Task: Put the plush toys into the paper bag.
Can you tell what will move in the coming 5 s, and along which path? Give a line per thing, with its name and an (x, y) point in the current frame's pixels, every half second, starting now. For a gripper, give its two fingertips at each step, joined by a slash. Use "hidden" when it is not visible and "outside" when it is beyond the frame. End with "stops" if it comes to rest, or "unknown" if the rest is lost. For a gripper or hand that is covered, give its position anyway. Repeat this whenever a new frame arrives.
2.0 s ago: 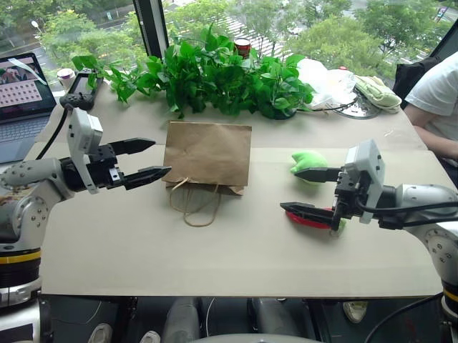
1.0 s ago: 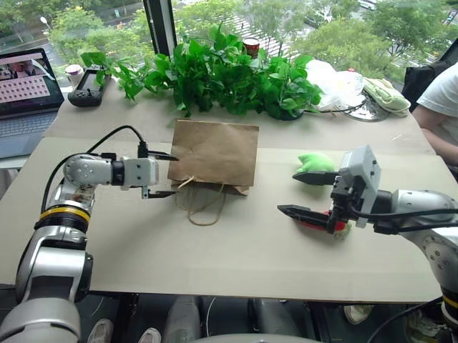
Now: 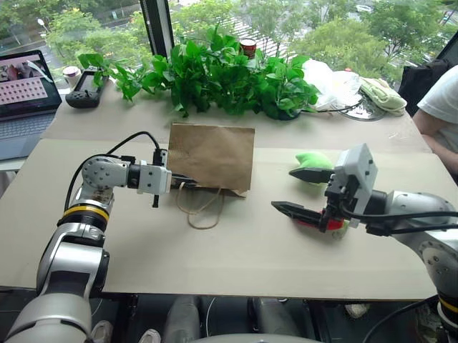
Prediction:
brown paper bag: (210, 159) (215, 149) (221, 150) (221, 150) (222, 150) (222, 150) (222, 149) (222, 149) (224, 148) (226, 148) (228, 148)
green plush toy: (313, 169) (311, 167) (311, 167) (311, 167) (311, 167) (311, 167) (308, 167) (306, 166) (311, 157) (315, 140) (272, 148)
left gripper: (197, 181)/(196, 184) (202, 144)/(198, 149) (208, 132)/(206, 136) (208, 129)/(206, 132) (209, 125)/(207, 129) (209, 123)/(207, 126) (210, 124)/(208, 127) (211, 125)/(209, 128) (212, 122)/(210, 126) (215, 117)/(213, 121) (218, 118)/(216, 122)
right gripper: (288, 173)/(270, 203) (274, 177)/(256, 205) (241, 175)/(240, 179) (239, 174)/(238, 178) (237, 173)/(236, 177) (242, 169)/(240, 173) (269, 166)/(264, 173) (296, 163)/(287, 173) (311, 156)/(303, 164) (315, 140)/(306, 148) (274, 149)/(265, 156)

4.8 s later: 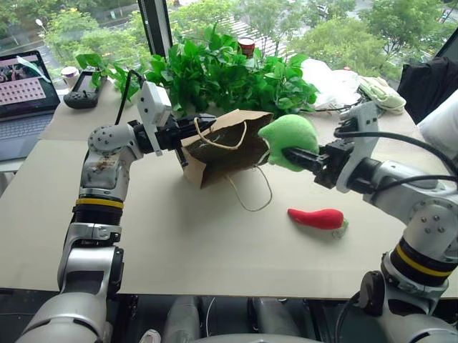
green plush toy: (290, 142) (245, 156) (243, 145) (242, 150) (242, 152) stops
red chili pepper plush: (318, 220) (318, 220) (315, 219) (314, 219) (315, 219) (318, 219) (320, 219) (299, 206) (251, 180) (225, 164) (224, 162)
left gripper: (217, 117)/(215, 121) (220, 120)/(218, 124) (223, 123)/(220, 126) stops
right gripper: (291, 144)/(282, 152) (248, 156)/(239, 164) (245, 146)/(238, 153) (238, 143)/(241, 155) (271, 161)/(265, 178) (319, 195)/(300, 215) (322, 212)/(313, 226) (306, 203)/(298, 213) (255, 175)/(249, 185) (225, 154)/(222, 168) (223, 148)/(219, 168)

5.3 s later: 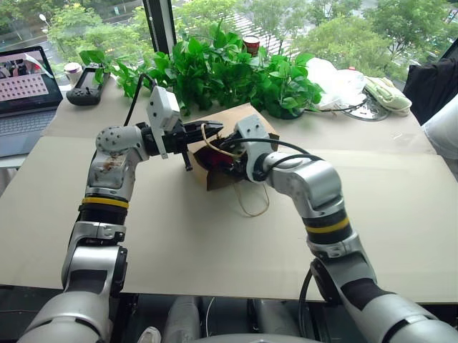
brown paper bag: (232, 146) (231, 147) (231, 147) (231, 147) (238, 146) (246, 149) (237, 151) (240, 154) (241, 155) (239, 154) (237, 155)
green plush toy: (245, 153) (245, 153) (245, 153) (243, 147) (240, 128) (246, 141) (242, 147) stops
red chili pepper plush: (223, 161) (221, 163) (220, 164) (219, 164) hidden hidden (229, 164) (235, 169) stops
left gripper: (224, 124)/(222, 128) (224, 125)/(221, 128) (224, 125)/(222, 129) (223, 119)/(222, 122) (222, 100)/(224, 103) (226, 124)/(228, 127) (220, 111)/(223, 114) (222, 112)/(232, 120) (200, 116)/(218, 130) (184, 147)/(201, 160) (197, 162)/(216, 180)
right gripper: (221, 144)/(218, 168) (234, 167)/(226, 189) (236, 190)/(229, 208) (242, 185)/(240, 189) (267, 127)/(265, 130) (259, 137)/(257, 140) (255, 147)/(251, 151) (269, 132)/(256, 143) (285, 116)/(260, 139) (270, 153)/(258, 172) (246, 167)/(244, 170)

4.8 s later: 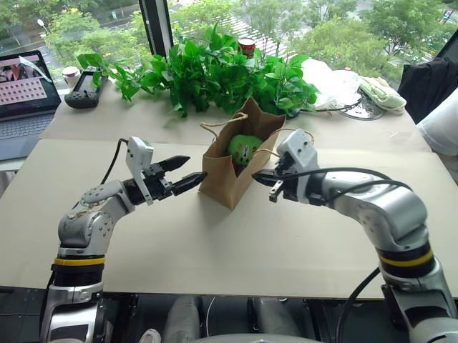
brown paper bag: (238, 154) (234, 157) (236, 157) (238, 157) (235, 156) (233, 152) (207, 178) (220, 195) (231, 201) (236, 200) (236, 198)
left gripper: (190, 157)/(208, 174) (206, 169)/(228, 190) (211, 164)/(228, 178) (217, 159)/(229, 166) (221, 159)/(224, 161) (215, 156)/(218, 158) (186, 171)/(188, 174) (196, 186)/(197, 189) (206, 190)/(206, 193) (209, 184)/(209, 192) (202, 172)/(204, 193)
right gripper: (253, 174)/(251, 177) (235, 157)/(233, 160) (231, 157)/(229, 160) (227, 157)/(225, 160) (228, 159)/(227, 161) (290, 157)/(288, 159) (293, 164)/(291, 166) (294, 167)/(292, 169) (295, 169)/(294, 171) stops

